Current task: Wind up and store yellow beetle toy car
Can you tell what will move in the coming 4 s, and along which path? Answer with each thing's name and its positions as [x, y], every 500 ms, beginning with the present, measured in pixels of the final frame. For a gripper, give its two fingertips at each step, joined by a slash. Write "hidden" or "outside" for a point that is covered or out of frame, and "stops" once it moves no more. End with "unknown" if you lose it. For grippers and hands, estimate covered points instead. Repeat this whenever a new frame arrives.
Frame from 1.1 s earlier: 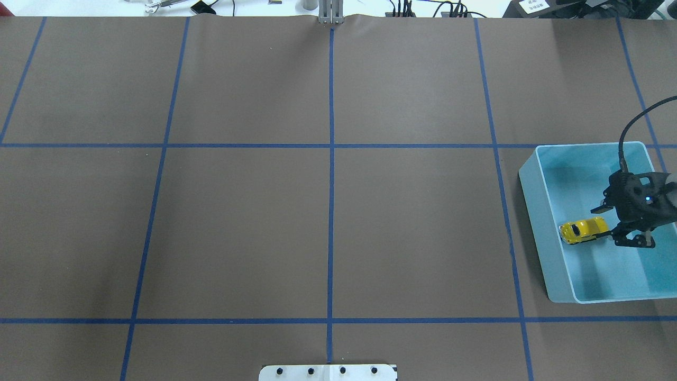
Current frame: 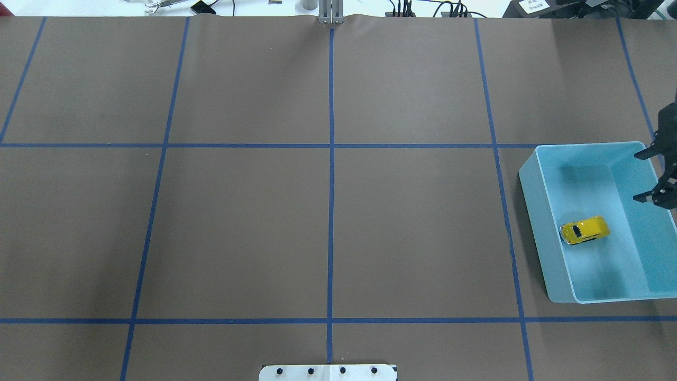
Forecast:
robot's right gripper: [636, 200]/[637, 160] outside outside outside outside outside outside outside outside

